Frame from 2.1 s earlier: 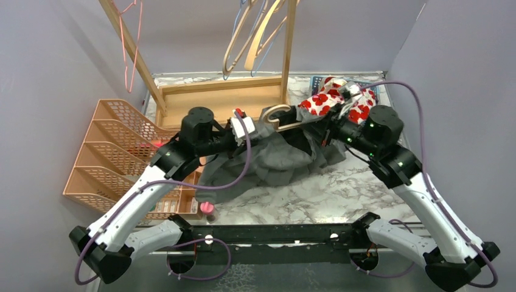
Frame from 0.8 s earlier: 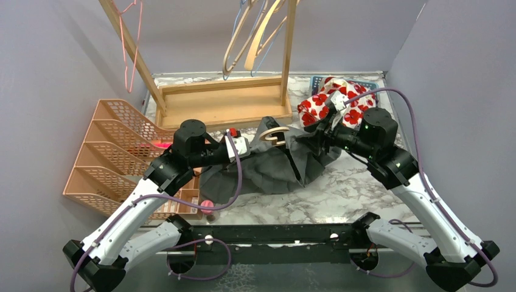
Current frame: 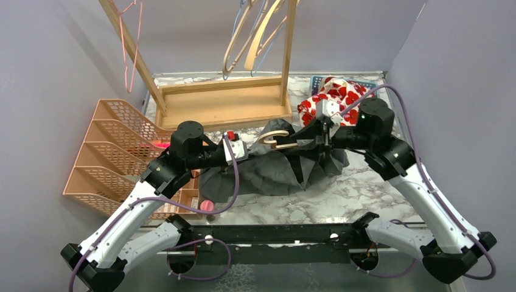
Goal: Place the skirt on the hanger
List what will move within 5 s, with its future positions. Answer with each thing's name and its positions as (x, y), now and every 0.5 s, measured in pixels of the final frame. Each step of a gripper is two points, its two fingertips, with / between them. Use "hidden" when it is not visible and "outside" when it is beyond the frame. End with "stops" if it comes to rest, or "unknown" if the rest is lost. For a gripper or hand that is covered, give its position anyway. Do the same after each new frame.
gray pleated skirt: (270, 165) (272, 166) (273, 167) (277, 162) (275, 152) (271, 156) (268, 164) (266, 166) (264, 166) (247, 159) (209, 132)
beige hanger with curled hook: (276, 145) (277, 144) (279, 143) (284, 138) (285, 127) (278, 128) (273, 135) (272, 138) (268, 138) (239, 128) (192, 88)
robot's left gripper: (254, 155)/(255, 156) (255, 157)/(255, 158) (250, 151)/(251, 154) (226, 142)/(233, 152) (217, 116)/(232, 132) (247, 113)/(256, 133) (265, 139)/(266, 144) (266, 144)/(266, 147) (264, 146)/(264, 147) (232, 141)/(233, 141) (191, 116)/(191, 116)
robot's right gripper: (289, 150)/(290, 138) (282, 153)/(281, 144) (286, 148)/(286, 147) (291, 141)/(291, 140) (297, 131)/(297, 131) (286, 132)/(286, 131) (281, 140)/(281, 140) (281, 143)/(281, 142) (281, 148)/(280, 140) (288, 145)/(291, 123) (296, 152)/(300, 130)

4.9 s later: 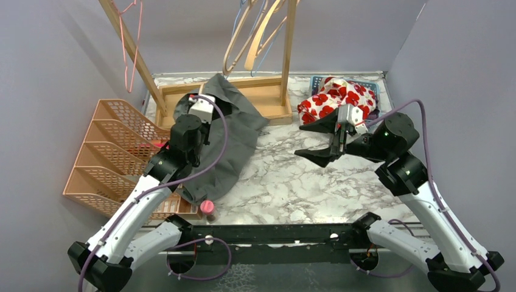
gray pleated skirt: (216, 137) (194, 104) (192, 69) (191, 56) (194, 58) (186, 58) (179, 65) (171, 64) (173, 62) (177, 63) (178, 62)
beige hanger with curled hook: (202, 97) (174, 50) (178, 13) (178, 4) (176, 3) (166, 3) (166, 4) hidden (162, 10) stops
robot's left gripper: (200, 121)/(201, 121) (183, 79)/(184, 79) (174, 36)/(175, 36) (180, 18)/(181, 18) (175, 17)/(175, 17) (168, 18)/(170, 18) (161, 11)/(168, 10) (143, 5)/(164, 6) (205, 66)/(221, 75) (233, 120)/(248, 141) (242, 127)/(255, 147)
robot's right gripper: (295, 151)/(299, 128) (294, 158)/(298, 138) (290, 159)/(294, 144) (287, 160)/(290, 146) (287, 159)/(289, 145) (285, 157)/(288, 145) (286, 152)/(290, 140) (294, 121)/(305, 115) (308, 94)/(327, 98) (339, 95)/(356, 103) (345, 99)/(345, 99)

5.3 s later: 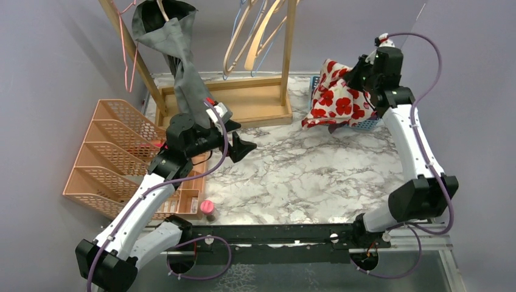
white skirt with red flowers: (339, 98) (323, 132) (308, 166) (302, 180) (302, 180) (302, 179) (298, 172) (293, 166) (290, 168) stops
robot's left gripper: (243, 126)/(257, 144) (237, 123)/(254, 137) (240, 136)/(255, 142) (255, 163)/(269, 165) (252, 174)/(265, 175) (262, 172)/(262, 172) (245, 157)/(245, 157) (231, 161)/(232, 161) (218, 159)/(233, 160) (216, 151)/(231, 151) (213, 146)/(228, 146)
robot's right gripper: (346, 77)/(346, 77) (338, 69)/(338, 69) (320, 142)/(332, 146) (326, 153)/(341, 160) (331, 173)/(344, 182) (333, 177)/(333, 177) (341, 134)/(341, 134) (327, 123)/(328, 123) (302, 134)/(317, 135) (276, 209)/(289, 203) (289, 213)/(289, 213)

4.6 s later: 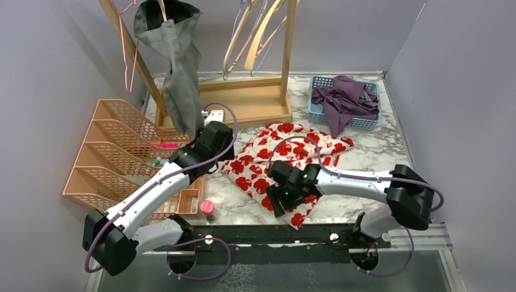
white skirt with red flowers: (289, 169) (289, 169) (297, 180) (300, 186) (300, 187) (300, 186) (297, 182) (285, 173) (285, 173) (289, 176) (294, 177)
robot's left gripper: (215, 149)/(231, 149) (213, 146)/(229, 146) (230, 147)/(246, 148) (254, 139)/(268, 140) (272, 137)/(285, 137) (278, 135)/(282, 135) (267, 123)/(267, 123) (255, 121)/(263, 120) (246, 132)/(255, 131) (234, 156)/(244, 156) (236, 179)/(246, 179)
robot's right gripper: (277, 215)/(289, 208) (294, 212)/(294, 212) (319, 216)/(323, 216) (306, 167)/(323, 171) (320, 152)/(333, 159) (322, 150)/(335, 157) (325, 148)/(337, 155) (329, 162)/(337, 166) (329, 171)/(330, 172) (341, 178)/(341, 178) (335, 171)/(344, 176)

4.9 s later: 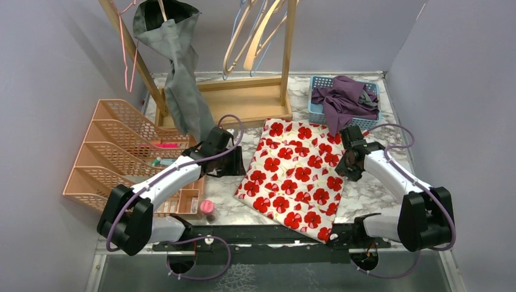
robot's left gripper: (236, 174)/(246, 173) (235, 190)/(245, 191) (241, 201)/(241, 201) (241, 208)/(244, 208) (238, 185)/(250, 186) (237, 163)/(250, 165) (235, 139)/(250, 143) (224, 119)/(240, 124) (213, 97)/(233, 101) (215, 58)/(240, 61) (215, 26)/(238, 30)
robot's right gripper: (341, 174)/(349, 178) (314, 170)/(322, 173) (307, 172)/(315, 174) (312, 168)/(320, 170) (309, 163)/(318, 165) (307, 204)/(315, 205) (303, 192)/(312, 193) (259, 206)/(270, 200) (261, 226)/(272, 218) (256, 175)/(269, 172) (264, 179)/(277, 177)

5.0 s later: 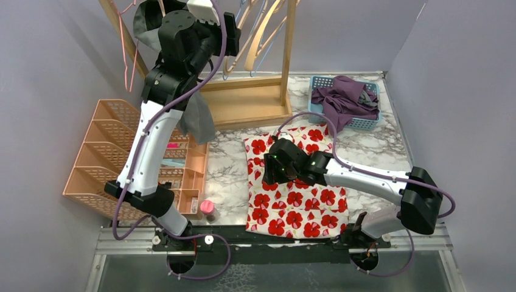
beige hanger with curled hook: (244, 31) (243, 29) (241, 27) (235, 35) (229, 42) (222, 87) (220, 107) (227, 121) (239, 137) (248, 149) (244, 155)
robot's left gripper: (215, 26)/(238, 30) (228, 41)/(235, 42) (234, 46)/(235, 46) (229, 43)/(230, 43) (211, 72)/(212, 72) (206, 126)/(206, 126) (203, 140)/(204, 140) (203, 142)/(210, 145) (207, 135)/(222, 140) (226, 134)/(238, 133) (234, 141)/(243, 139)
robot's right gripper: (264, 179)/(277, 177) (264, 179)/(277, 177) (264, 179)/(276, 177) (265, 178)/(277, 177) (258, 165)/(271, 163) (230, 119)/(243, 119) (200, 119)/(212, 125) (206, 129)/(209, 131) (232, 161)/(234, 162) (244, 177)/(244, 176) (241, 181)/(242, 180)

